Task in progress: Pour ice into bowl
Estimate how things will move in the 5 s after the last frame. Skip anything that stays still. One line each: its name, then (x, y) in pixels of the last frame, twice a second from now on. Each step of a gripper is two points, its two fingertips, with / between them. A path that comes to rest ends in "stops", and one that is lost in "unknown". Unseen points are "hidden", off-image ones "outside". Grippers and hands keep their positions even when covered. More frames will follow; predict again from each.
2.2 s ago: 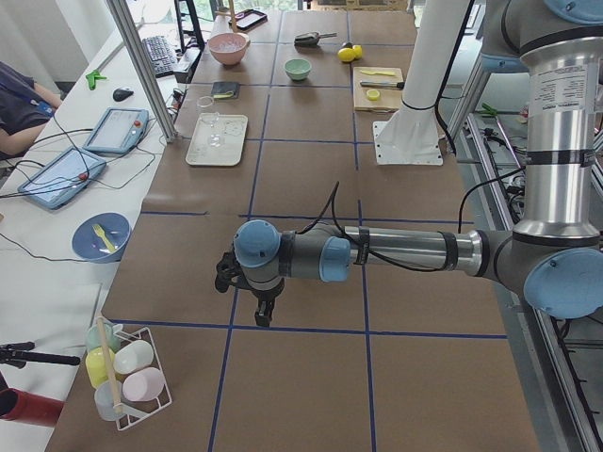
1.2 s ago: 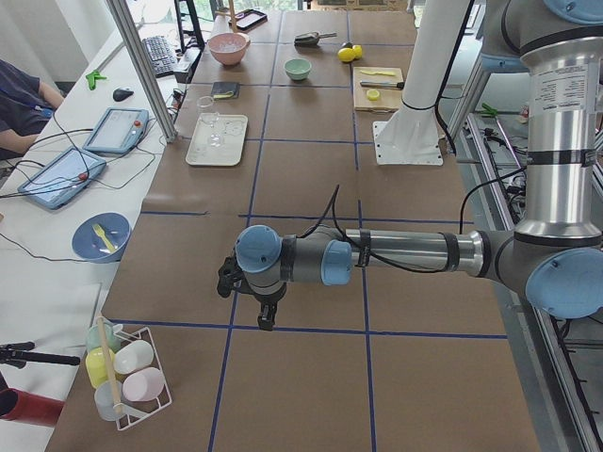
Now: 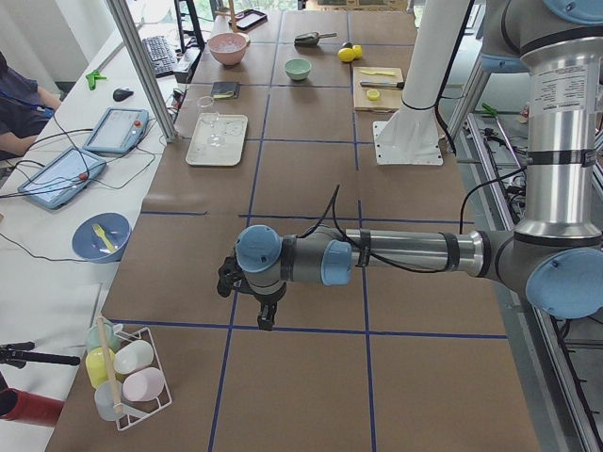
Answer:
green bowl: (298, 70) (298, 70) (298, 70) (298, 70) (298, 70) (297, 71) (297, 71) (295, 81) (292, 92) (293, 127) (295, 136)
robot's right gripper: (304, 11)/(301, 4) (300, 15)/(295, 10) (301, 41)/(298, 34) (304, 59)/(302, 50) (302, 65)/(300, 56) (299, 68)/(297, 61) (296, 65)/(296, 65) (291, 66)/(291, 65) (294, 87)/(294, 87) (298, 119)/(298, 119) (299, 137)/(299, 136)

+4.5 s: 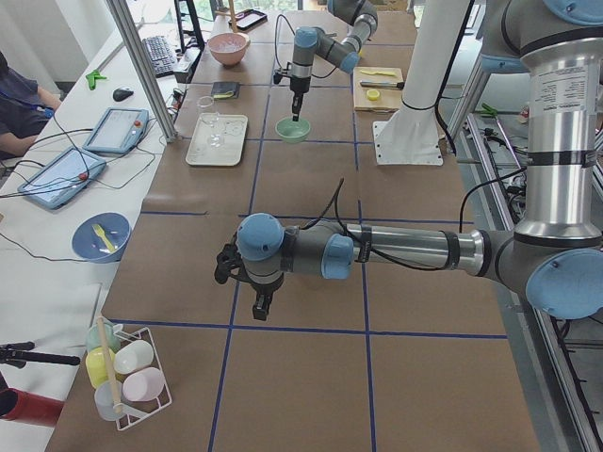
green bowl: (293, 130) (295, 137) (298, 144) stops
robot's left gripper: (265, 312)/(274, 279) (265, 312)/(274, 279) (265, 312)/(274, 279) (262, 309)/(272, 277) (246, 323)/(259, 292) (226, 306)/(245, 278) (209, 267)/(233, 244) (238, 249)/(257, 224) (259, 250)/(271, 225) (277, 253)/(284, 228) (285, 258)/(291, 234)
robot's right gripper: (297, 122)/(297, 122) (300, 137)/(300, 137) (301, 140)/(301, 137) (279, 112)/(282, 104) (263, 61)/(262, 53) (270, 25)/(265, 16) (288, 8)/outside (292, 7)/outside stops

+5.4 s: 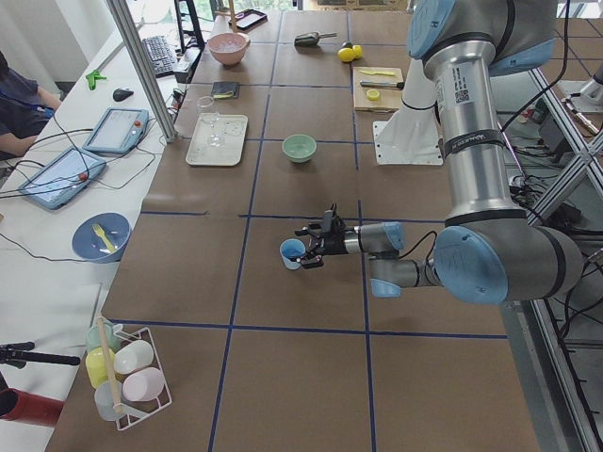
light blue cup: (293, 254) (293, 254) (293, 254) (293, 254) (293, 254) (292, 251) (289, 242) (284, 220) (277, 191) (271, 163) (274, 151)
robot's left gripper: (289, 258)/(294, 234) (290, 260)/(295, 238) (288, 262)/(293, 241) (288, 267)/(292, 246) (288, 270)/(292, 249) (286, 265)/(290, 248) (284, 256)/(288, 241) (274, 229)/(282, 219) (263, 185)/(273, 183) (258, 162)/(268, 164) (262, 148)/(272, 154)

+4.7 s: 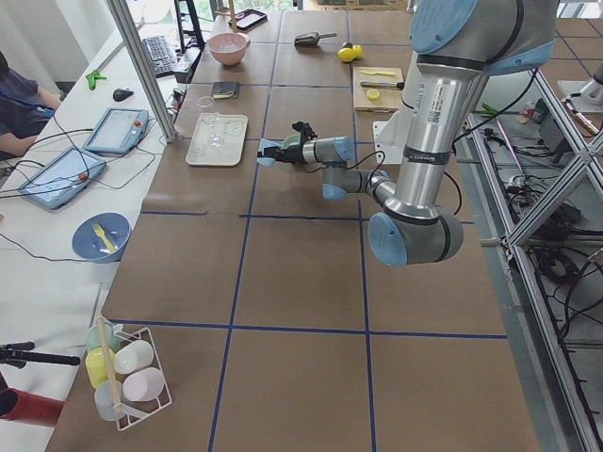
light blue cup: (269, 153) (277, 149) (286, 146) (291, 144) (287, 145) (285, 141) (284, 137) (282, 131) (280, 134) (278, 142) (275, 151)
robot's left gripper: (258, 155)/(268, 159) (265, 145)/(274, 152) (279, 137)/(284, 150) (285, 134)/(289, 149) (280, 139)/(283, 154) (278, 135)/(281, 152) (279, 129)/(279, 146) (278, 125)/(278, 142) (271, 118)/(274, 134) (261, 133)/(270, 140) (264, 155)/(276, 153)

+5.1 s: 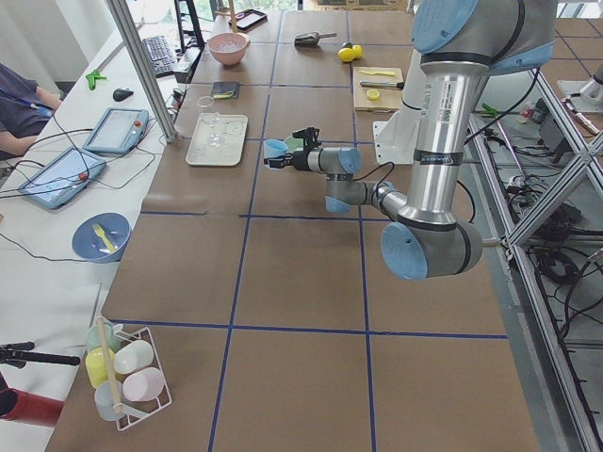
light blue cup: (275, 153) (274, 183) (272, 213) (275, 234) (282, 244) (287, 250) (291, 250) stops
robot's left gripper: (264, 162)/(276, 158) (265, 198)/(273, 187) (262, 233)/(267, 219) (271, 247)/(275, 232) (277, 258)/(281, 243) (282, 263)/(286, 247) (287, 262)/(291, 246) (285, 262)/(290, 241) (281, 256)/(285, 233) (280, 242)/(287, 220) (255, 246)/(270, 229)

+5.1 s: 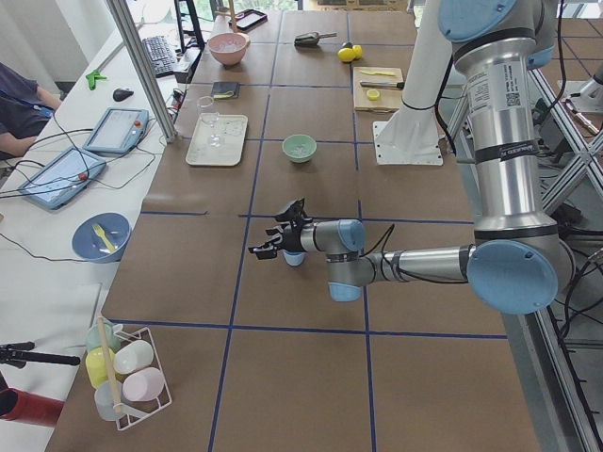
green bowl: (299, 148) (299, 148) (299, 148) (299, 148) (299, 148) (299, 148) (299, 148) (299, 148) (297, 140) (295, 127) (293, 115)
robot's left gripper: (249, 249)/(265, 233) (225, 272)/(243, 251) (211, 308)/(229, 283) (240, 329)/(249, 295) (253, 328)/(260, 294) stops
robot's right gripper: (297, 2)/outside (292, 5)/outside (290, 18)/(287, 11) (289, 38)/(286, 32) (298, 68)/(296, 61) (303, 110)/(303, 100) (295, 139)/(297, 126) (297, 145)/(298, 133) (299, 144)/(299, 137) (301, 133)/(301, 133) (295, 107)/(295, 106)

